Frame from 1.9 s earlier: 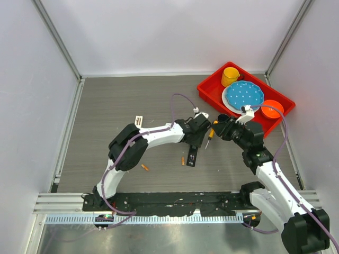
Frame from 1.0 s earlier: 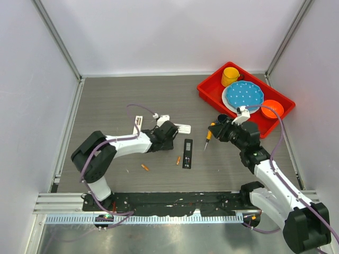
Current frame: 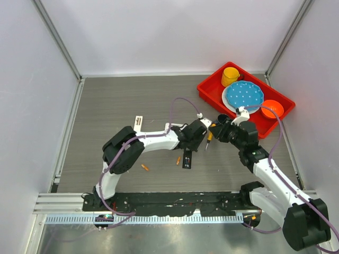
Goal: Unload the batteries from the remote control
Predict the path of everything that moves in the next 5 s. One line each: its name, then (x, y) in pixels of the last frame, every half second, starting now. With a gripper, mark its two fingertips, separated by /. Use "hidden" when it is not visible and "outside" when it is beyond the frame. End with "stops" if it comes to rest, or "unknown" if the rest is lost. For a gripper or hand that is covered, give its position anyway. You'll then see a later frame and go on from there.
black remote control: (188, 154) (190, 154) (189, 152) (189, 152) (189, 152) (189, 152) (189, 150) (187, 146) stops
orange-handled screwdriver: (210, 137) (210, 138) (209, 138) (209, 139) (209, 139) (208, 139) (207, 140) (205, 132) (201, 127) stops
orange battery: (179, 160) (179, 160) (179, 160) (182, 169) (180, 180) (178, 189) stops
black battery: (185, 162) (195, 160) (198, 154) (195, 146) hidden hidden (196, 144) stops
black battery: (188, 162) (196, 158) (198, 151) (193, 145) hidden hidden (194, 142) stops
robot's left gripper: (196, 145)/(196, 146) (183, 141)/(184, 141) (177, 146)/(177, 146) (173, 143)/(184, 150) (176, 145)/(188, 153) (181, 154)/(192, 162) (181, 152)/(186, 156) (180, 147)/(185, 151) stops
robot's right gripper: (210, 129)/(213, 129) (211, 129)/(213, 129) (210, 129)/(213, 130) (210, 130)/(213, 130) (209, 130)/(212, 131) (209, 130)/(212, 131) (208, 131)/(211, 131) (206, 124)/(209, 124) (200, 119)/(202, 119) (200, 116)/(203, 116) (202, 116)/(205, 116)

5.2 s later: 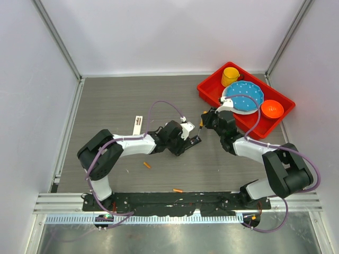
orange-handled screwdriver: (201, 124) (202, 125) (202, 127) (201, 127) (199, 126) (195, 130) (200, 129) (204, 128) stops
robot's right gripper: (203, 116)/(206, 116) (203, 117)/(206, 118) (203, 119)/(206, 119) (202, 119)/(205, 119) (197, 118)/(200, 118) (194, 122)/(196, 122) (202, 120)/(205, 121) (205, 119)/(208, 120) (206, 118)/(209, 119) (204, 120)/(207, 121) (198, 120)/(201, 121)

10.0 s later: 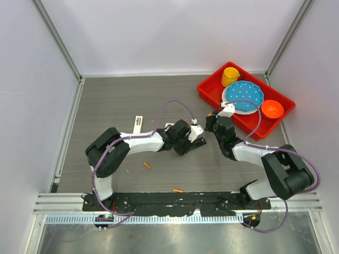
black remote control: (192, 146) (192, 146) (192, 146) (192, 146) (192, 146) (191, 146) (191, 147) (195, 163) (198, 166) stops
orange-handled screwdriver: (206, 126) (204, 126) hidden hidden hidden hidden (204, 130) (204, 129) (206, 131) (200, 139) (198, 140)
black battery: (200, 143) (200, 143) (200, 143) (200, 143) (200, 142) (199, 142) hidden hidden hidden (193, 158) (195, 157)
black battery: (199, 140) (199, 140) (199, 140) (199, 140) hidden hidden hidden (189, 135) hidden (189, 135) (189, 135)
robot's left gripper: (184, 147)/(188, 153) (184, 147)/(188, 153) (184, 147)/(188, 153) (184, 147)/(188, 153) (184, 147)/(188, 153) (184, 147)/(188, 153) (183, 151)/(189, 155) (189, 169)/(199, 173) (197, 172)/(206, 175) (191, 160)/(191, 160) (191, 160)/(191, 160)
robot's right gripper: (208, 118)/(211, 118) (204, 118)/(208, 118) (202, 118)/(206, 118) (202, 119)/(205, 119) (200, 123)/(203, 124) (202, 124)/(205, 125) (205, 122)/(208, 123) (205, 121)/(208, 122) (207, 123)/(210, 123) (202, 132)/(205, 133) (200, 134)/(202, 135)

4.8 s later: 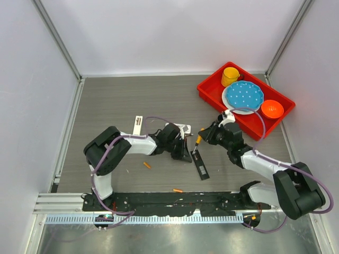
black battery: (195, 157) (196, 157) (196, 157) (196, 157) (196, 157) (188, 167) (187, 170) stops
robot's left gripper: (191, 161)/(191, 161) (191, 160)/(191, 160) (191, 159)/(191, 159) (193, 158)/(193, 158) (192, 158)/(193, 158) (193, 158)/(193, 158) (185, 150)/(190, 150) (150, 127)/(167, 128) (155, 126)/(170, 134) (166, 120)/(177, 129) (167, 128)/(176, 137)
robot's right gripper: (200, 133)/(202, 134) (200, 132)/(203, 132) (203, 133)/(206, 134) (203, 135)/(205, 136) (200, 135)/(203, 136) (199, 135)/(202, 136) (197, 130)/(200, 131) (197, 127)/(200, 128) (200, 127)/(202, 128) (203, 127)/(205, 127) (203, 128)/(206, 128)

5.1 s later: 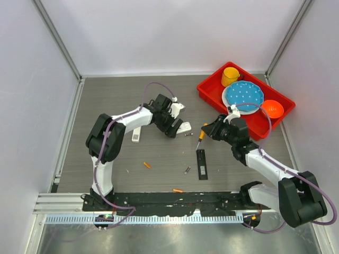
white remote control: (179, 129) (181, 128) (170, 132) (176, 140) (184, 150) (188, 148) (189, 148) stops
orange-handled screwdriver: (201, 137) (201, 137) (201, 137) (201, 136) (202, 132) (202, 132) (200, 132) (195, 132) (191, 132) stops
robot's left gripper: (166, 129)/(175, 137) (170, 132)/(174, 135) (159, 136)/(165, 140) (165, 149)/(172, 153) (172, 154)/(179, 158) (175, 152)/(182, 158) (175, 151)/(184, 159) (179, 152)/(185, 158) (179, 152)/(185, 158) (176, 153)/(186, 160) (179, 153)/(186, 158)
robot's right gripper: (203, 128)/(205, 129) (202, 129)/(205, 129) (202, 129)/(205, 129) (203, 127)/(206, 128) (204, 124)/(206, 125) (204, 124)/(207, 125) (202, 125)/(204, 125) (193, 126)/(195, 126) (191, 123)/(194, 123) (192, 123)/(195, 123) (191, 126)/(193, 126)

